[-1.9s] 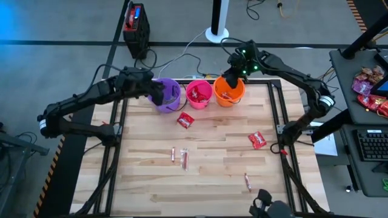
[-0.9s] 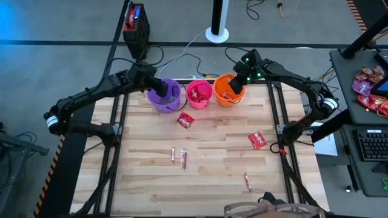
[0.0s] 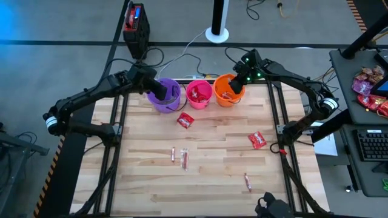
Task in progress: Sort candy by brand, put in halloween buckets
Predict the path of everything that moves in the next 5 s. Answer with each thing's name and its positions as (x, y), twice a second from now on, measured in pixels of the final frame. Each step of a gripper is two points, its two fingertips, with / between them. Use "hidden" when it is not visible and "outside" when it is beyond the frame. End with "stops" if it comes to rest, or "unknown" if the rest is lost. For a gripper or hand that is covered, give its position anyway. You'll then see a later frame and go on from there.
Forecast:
clear-wrapped red candy stick: (184, 159) (184, 159) (184, 159) (184, 159) (184, 159) (184, 159) (181, 150) (174, 128) (167, 105) (159, 87) (158, 91)
robot's left gripper: (162, 85)/(164, 86) (162, 102)/(163, 103) (167, 122)/(169, 124) (182, 143)/(186, 145) (182, 149)/(190, 153) (182, 152)/(190, 156) (186, 155)/(189, 157) (190, 154)/(190, 154) (184, 116)/(185, 116) (165, 80)/(165, 80) (164, 85)/(165, 85)
robot's right gripper: (229, 83)/(230, 82) (228, 83)/(231, 80) (223, 90)/(226, 88) (222, 96)/(224, 93) (231, 93)/(233, 89) (235, 94)/(237, 90) (235, 94)/(237, 90) (235, 94)/(237, 90) (234, 94)/(236, 90) (227, 91)/(230, 88) (223, 91)/(227, 89)

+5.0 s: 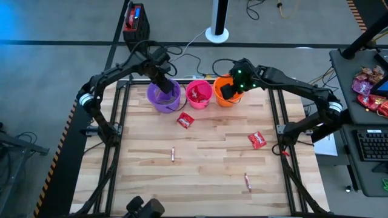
clear-wrapped red candy stick: (158, 91) (166, 98) stops
red candy packet: (257, 140) (257, 140) (257, 140) (257, 140) (242, 129) (228, 119) (210, 102) (198, 92) (198, 94) stops
robot's left gripper: (164, 85)/(165, 85) (164, 84)/(166, 86) (163, 80)/(165, 82) (165, 59)/(168, 61) (171, 61)/(173, 62) (173, 64)/(175, 66) (172, 67)/(174, 69) (163, 74)/(165, 76) (155, 99)/(158, 100) (165, 140)/(168, 141) (167, 149)/(174, 151)
robot's right gripper: (223, 91)/(227, 89) (232, 100)/(237, 99) (243, 122)/(249, 120) (250, 141)/(256, 138) (253, 140)/(256, 138) (243, 136)/(243, 136) (207, 94)/(207, 93) (194, 87)/(195, 86) (199, 89)/(202, 86) (205, 86)/(208, 82) (205, 92)/(208, 88)

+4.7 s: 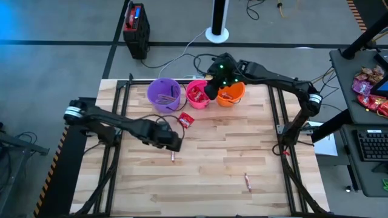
small candy roll: (173, 154) (171, 154) (170, 153) hidden (171, 86) (180, 82) (185, 83) (196, 83) (225, 81) (227, 96) hidden
robot's left gripper: (166, 144)/(171, 145) (170, 150)/(177, 152) (172, 151)/(173, 151) (177, 133)/(178, 133) (169, 84)/(169, 84) (182, 81)/(182, 82) (189, 84)/(189, 84) (185, 83)/(189, 88) (160, 69)/(166, 73) (163, 75)/(168, 79) (164, 75)/(169, 79)
robot's right gripper: (205, 88)/(207, 84) (205, 92)/(208, 88) (206, 92)/(208, 88) (210, 96)/(212, 92) (195, 95)/(195, 89) (187, 95)/(186, 88) (186, 93)/(186, 92) (189, 87)/(189, 86) (229, 87)/(230, 87) (227, 92)/(231, 90) (228, 112)/(231, 110)

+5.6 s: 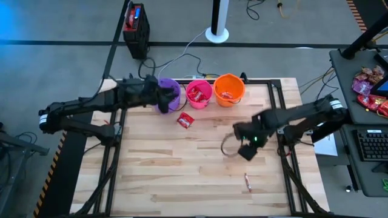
small candy roll: (247, 182) (247, 182) (246, 181) hidden hidden (227, 95) stops
robot's left gripper: (174, 88)/(178, 93) (176, 100)/(179, 104) (178, 112)/(180, 118) (174, 120)/(176, 127) (179, 126)/(181, 133) (187, 127)/(189, 133) (189, 123)/(193, 130) (188, 123)/(190, 129) (189, 128)/(191, 135) (193, 127)/(194, 134) (188, 124)/(189, 129)
robot's right gripper: (250, 154)/(254, 148) (247, 178)/(252, 173) (244, 182)/(246, 180) (229, 160)/(229, 159) (224, 93)/(225, 93) (234, 77)/(235, 76) (228, 80)/(232, 77) (228, 80)/(231, 77) stops

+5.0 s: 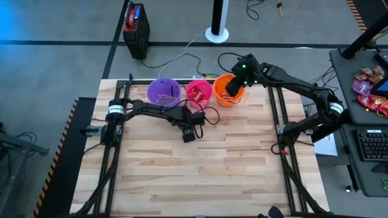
red candy packet: hidden (193, 139) (193, 139) (193, 139) (194, 139) (195, 140) (198, 131) (200, 109) (199, 95) stops
robot's left gripper: (188, 124)/(189, 129) (195, 133)/(195, 137) (194, 135)/(195, 143) (194, 139)/(196, 147) (195, 141)/(196, 146) (196, 143)/(196, 143) (200, 134)/(200, 134) (200, 111)/(200, 111) (200, 89)/(200, 90) (197, 89)/(198, 92) (181, 75)/(181, 78)
robot's right gripper: (228, 83)/(232, 80) (228, 86)/(231, 83) (227, 90)/(230, 86) (227, 90)/(230, 86) (227, 90)/(230, 86) (227, 91)/(230, 88) (228, 93)/(230, 90) (228, 93)/(230, 89) (228, 93)/(230, 89) (227, 91)/(229, 87) (224, 86)/(227, 83)

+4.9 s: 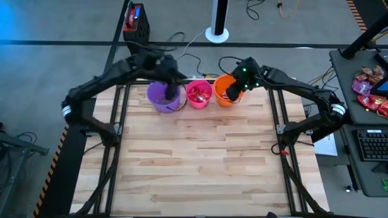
robot's left gripper: (188, 79)/(188, 82) (160, 78)/(160, 81) (148, 78)/(149, 81) (147, 88)/(147, 91) (137, 97)/(136, 100) (143, 98)/(142, 100) (146, 98)/(145, 100) (148, 98)/(147, 100) (150, 98)/(150, 100) (151, 104)/(150, 106) (154, 128)/(153, 131)
robot's right gripper: (227, 89)/(230, 86) (221, 79)/(223, 76) (225, 78)/(226, 74) (231, 93)/(230, 88) (247, 106)/(245, 101) (252, 117)/(251, 112) (249, 119)/(248, 114) (248, 111)/(251, 106) stops

